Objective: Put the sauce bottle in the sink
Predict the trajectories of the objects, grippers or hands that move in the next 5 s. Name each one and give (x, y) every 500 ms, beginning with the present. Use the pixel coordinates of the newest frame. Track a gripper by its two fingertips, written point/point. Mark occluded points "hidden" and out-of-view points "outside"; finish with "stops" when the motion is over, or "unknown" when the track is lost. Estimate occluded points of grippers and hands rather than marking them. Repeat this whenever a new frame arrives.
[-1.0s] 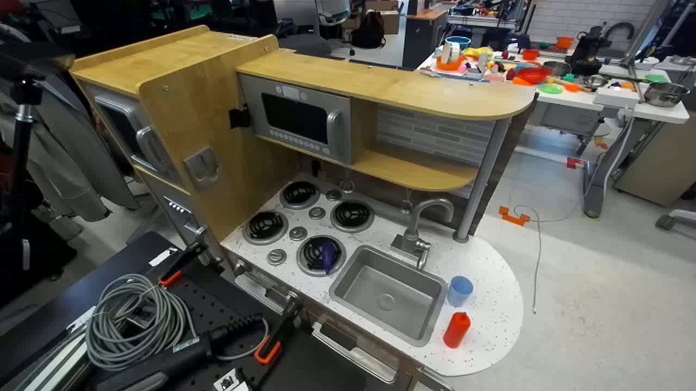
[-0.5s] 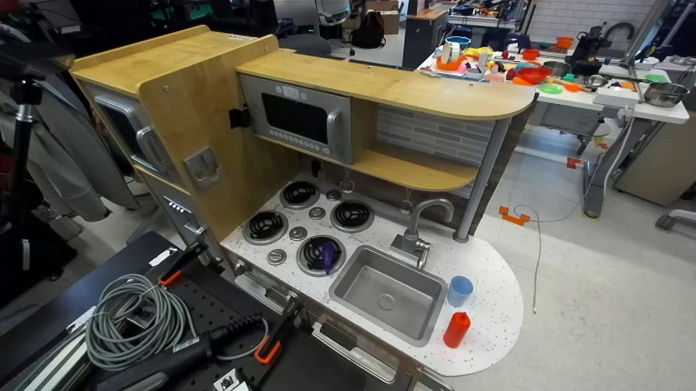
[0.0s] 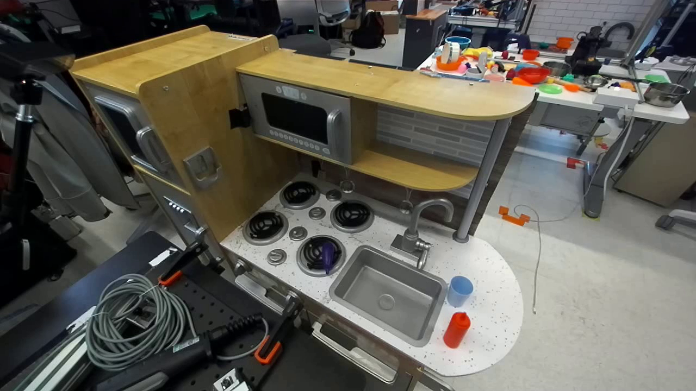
red sauce bottle: (457, 330) (457, 330) (457, 330) (457, 330) (457, 330) (457, 330) (457, 330) (457, 330) (457, 330) (457, 330) (445, 320)
gripper: (272, 26)/(231, 17) (293, 29)/(258, 16) (475, 136)/(420, 109) (552, 235)/(490, 204) (535, 304)/(480, 272) (528, 333)/(475, 306) (502, 333)/(454, 310) (491, 333)/(445, 312) (482, 343)/(437, 322) (474, 335)/(444, 322) (461, 328)/(443, 321)

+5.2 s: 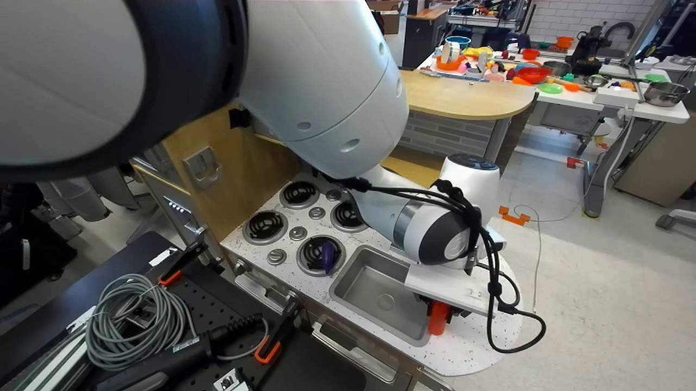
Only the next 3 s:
red sauce bottle: (439, 316) (411, 303) (402, 300) (401, 293) (408, 291) (412, 294) (413, 294)
gripper: (448, 320)/(431, 314) (417, 308)/(401, 302) (410, 306)/(395, 301) (405, 296)/(391, 292) (416, 294)/(402, 290) (419, 296)/(404, 292) (428, 304)/(395, 293)

